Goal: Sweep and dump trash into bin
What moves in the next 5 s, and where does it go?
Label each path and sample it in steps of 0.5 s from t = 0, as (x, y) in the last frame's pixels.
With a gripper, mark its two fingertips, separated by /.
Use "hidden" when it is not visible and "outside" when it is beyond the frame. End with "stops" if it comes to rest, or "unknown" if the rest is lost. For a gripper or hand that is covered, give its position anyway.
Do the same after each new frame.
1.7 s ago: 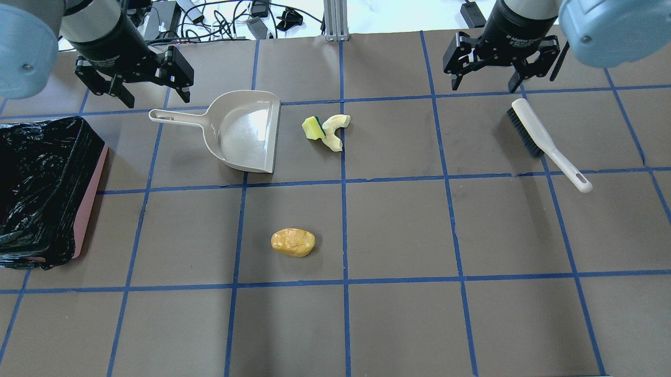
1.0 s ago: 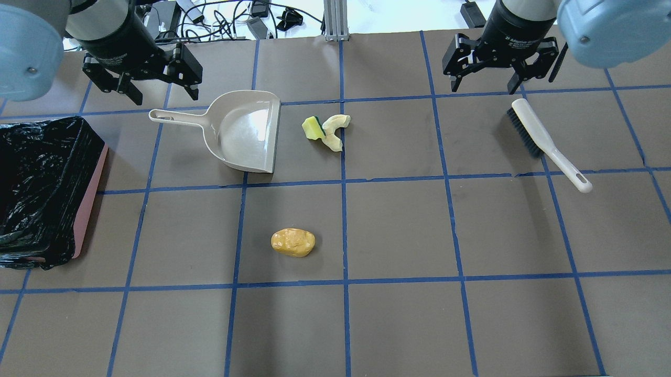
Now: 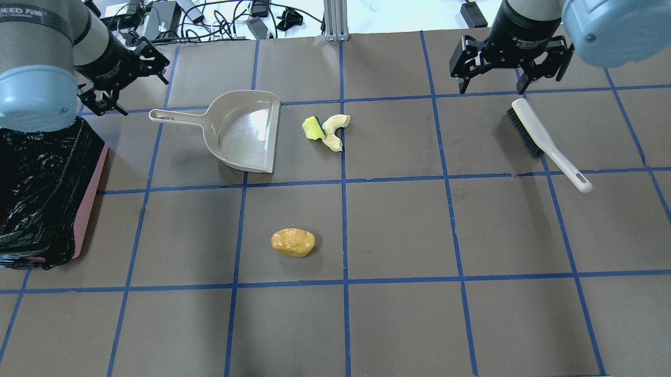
beige dustpan: (237, 128) (237, 128) (237, 128) (237, 128) (237, 128) (237, 128) (237, 127) (247, 123) (258, 126) stops
white hand brush with black bristles: (543, 140) (543, 140) (543, 140) (543, 140) (543, 140) (543, 140) (543, 140) (544, 140) (547, 137) (547, 129) (496, 127)
robot's left gripper: (127, 111)/(164, 83) (140, 119)/(165, 86) (159, 125)/(175, 92) (162, 128)/(174, 97) (164, 131)/(177, 101) (164, 134)/(174, 107) (169, 124)/(172, 112) (179, 113)/(182, 102) (193, 115)/(197, 104) (189, 119)/(194, 108) (192, 120)/(196, 109)
robot's right gripper: (463, 90)/(516, 91) (481, 90)/(534, 87) (554, 109)/(600, 99) (565, 153)/(602, 141) (555, 174)/(589, 161) (559, 178)/(592, 165) (560, 180)/(590, 168) (562, 182)/(586, 172) (570, 180)/(580, 176) (573, 170)/(585, 166) (504, 166)/(517, 164)

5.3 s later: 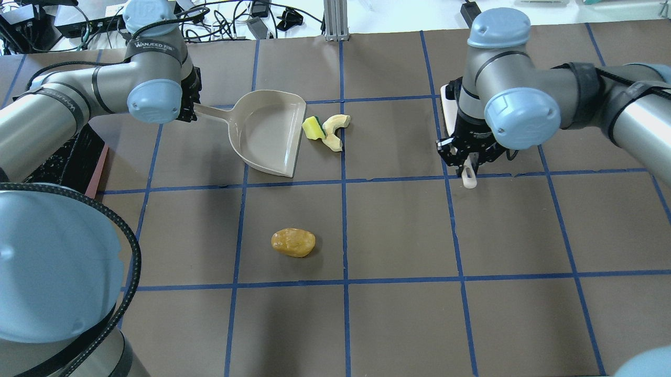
white hand brush with black bristles: (455, 131) (407, 141) (373, 141) (351, 139) (324, 137) (318, 125) (364, 120) (360, 127) (312, 139) (298, 137) (302, 130)
yellow and green sponge piece: (312, 128) (312, 128) (312, 128) (311, 128) (306, 128) (286, 131) (288, 128) (294, 124) (279, 125) (268, 126) (261, 127)
pale curved bread piece: (334, 132) (334, 132) (334, 132) (334, 132) hidden hidden (329, 134) (329, 134) (296, 139) (277, 145) (266, 151)
robot's right gripper: (461, 174)/(474, 173) (403, 183)/(414, 184) (372, 183)/(384, 184) (349, 178)/(360, 179) (305, 178)/(316, 177) (320, 165)/(332, 164) (366, 161)/(377, 162) (346, 169)/(358, 171) (296, 185)/(308, 185) (284, 176)/(296, 175) (288, 166)/(300, 166)

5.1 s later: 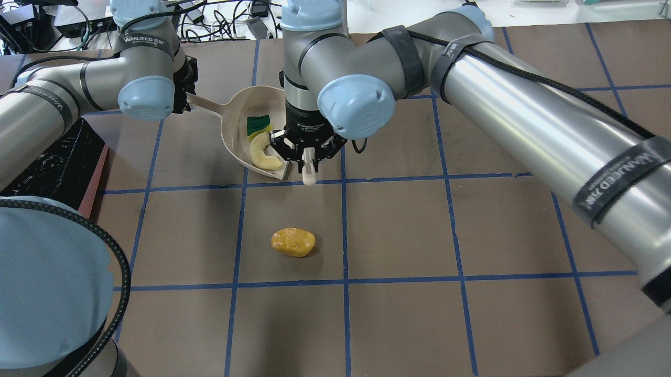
beige dustpan: (256, 128) (241, 147) (227, 167) (223, 215) (226, 220) (230, 220) stops
white hand brush with black bristles: (303, 128) (329, 172) (352, 215) (324, 242) (297, 247) (271, 236) (274, 220) (278, 208) (287, 246) (280, 265) (272, 283)
yellow and green sponge piece: (259, 127) (244, 145) (230, 165) (227, 211) (229, 216) (232, 217) (231, 216) (231, 215) (231, 215) hidden hidden
pale curved bread piece: (263, 152) (246, 171) (229, 193) (227, 241) (230, 245) (233, 244) (232, 245) (231, 246) (231, 246) hidden hidden
yellow-orange potato: (294, 243) (294, 243) (294, 243) (294, 243) hidden hidden hidden (275, 268) (289, 278) hidden hidden
robot's left gripper: (187, 111)/(192, 99) (166, 122)/(173, 111) (154, 160)/(162, 148) (149, 193)/(157, 181) (154, 200)/(160, 188) (155, 201)/(162, 189) stops
robot's right gripper: (299, 170)/(312, 170) (339, 224)/(353, 224) (344, 270)/(359, 273) (314, 283)/(327, 289) (275, 283)/(286, 290) (249, 271)/(261, 275) (228, 247)/(241, 250) (261, 242)/(274, 246) (260, 273)/(270, 280) (246, 301)/(253, 311) (229, 324)/(236, 335)

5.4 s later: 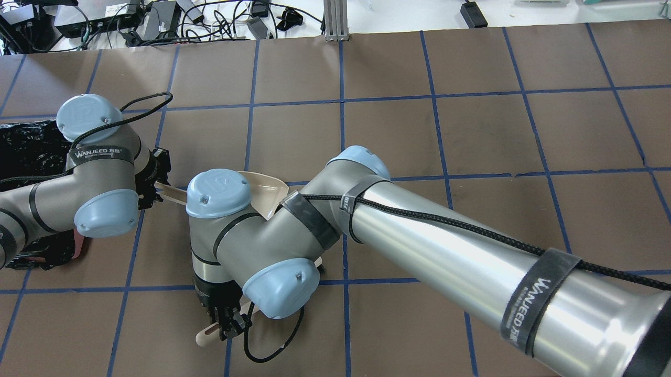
beige dustpan: (234, 218) (234, 217) (235, 216) (236, 216) (234, 195) (214, 172) (150, 150) (98, 137) (48, 142) (7, 142) (5, 138)
white hand brush with black bristles: (266, 297) (266, 282) (265, 266) (264, 250) (342, 189) (419, 140) (483, 124) (527, 115) (535, 118) (539, 122) (540, 126)
yellow and green sponge piece: hidden hidden hidden hidden hidden (214, 152) (152, 128) (103, 113) (53, 118) (13, 121) (11, 119)
pale curved bread piece: hidden hidden hidden (222, 231) (219, 209) (198, 186) (133, 165) (80, 152) hidden hidden hidden
yellow-orange potato: hidden hidden hidden hidden hidden (224, 171) (161, 149) (110, 136) (54, 143) (8, 151) (5, 156)
robot's left gripper: (160, 201)/(166, 188) (160, 201)/(166, 188) (160, 200)/(167, 188) (163, 198)/(169, 186) (163, 187)/(169, 174) (149, 151)/(157, 139) (85, 119)/(93, 106) (0, 105)/(11, 92) outside outside outside
robot's right gripper: (219, 327)/(227, 337) (205, 316)/(216, 323) (205, 304)/(217, 310) (238, 286)/(249, 291) (319, 230)/(332, 234) (420, 174)/(433, 175) (504, 152)/(516, 153) (540, 157)/(552, 156) (550, 160)/(562, 159) (549, 159)/(562, 157) (543, 156)/(572, 153)

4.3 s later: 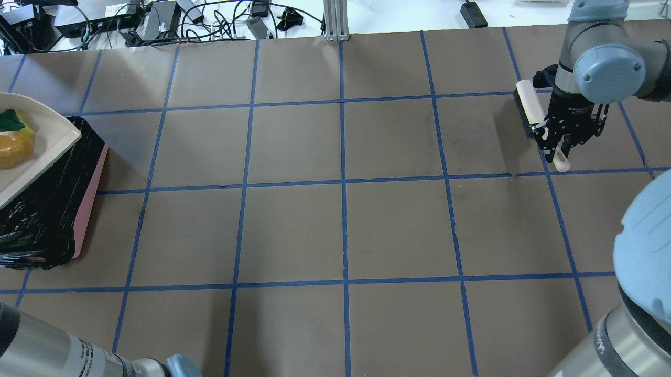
beige dustpan: (8, 145) (6, 140) (4, 135) (2, 128) (2, 117) (2, 107) stops
yellow and green sponge piece: (14, 123) (12, 120) (11, 117) (9, 114) (9, 110) (10, 115) (8, 122) (6, 130) (17, 138) (38, 147) (60, 157)
pale curved bread piece: hidden hidden hidden (1, 139) (7, 143) (38, 186) (37, 190) (36, 194) stops
yellow-orange potato: (9, 149) (6, 154) (3, 159) (0, 162) hidden hidden hidden hidden hidden hidden hidden
robot's right gripper: (549, 160)/(561, 159) (544, 158)/(569, 155) (545, 152)/(575, 148) (558, 121)/(604, 114) (573, 104)/(629, 95) (506, 102)/(560, 95) (475, 108)/(526, 101) (473, 110)/(524, 103) (473, 117)/(524, 110) (472, 126)/(523, 119) (472, 126)/(522, 119)

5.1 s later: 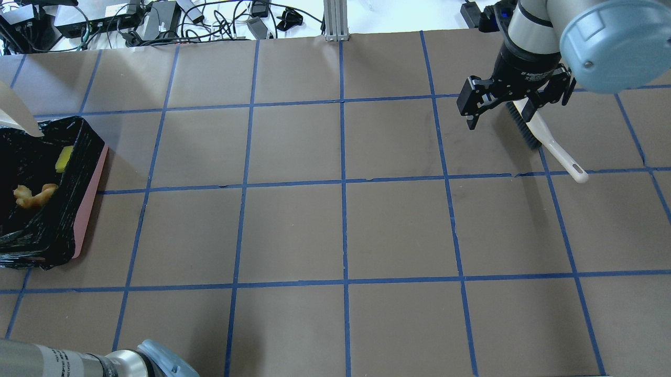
beige dustpan: (2, 105) (10, 107) (46, 103) (108, 106) (160, 109) (196, 114) (214, 111) (225, 114) (234, 122) stops
robot's left gripper: outside outside outside (30, 32)/(43, 22) (78, 69)/(87, 56) (119, 96)/(124, 83) (139, 109)/(142, 97) (161, 120)/(162, 108) (165, 126)/(167, 115) stops
robot's right gripper: (471, 126)/(522, 119) (472, 125)/(522, 119) (472, 123)/(523, 117) (472, 125)/(524, 122) (459, 132)/(511, 130) (461, 135)/(513, 131) (462, 134)/(514, 131) (461, 135)/(513, 132) (460, 134)/(511, 131) stops

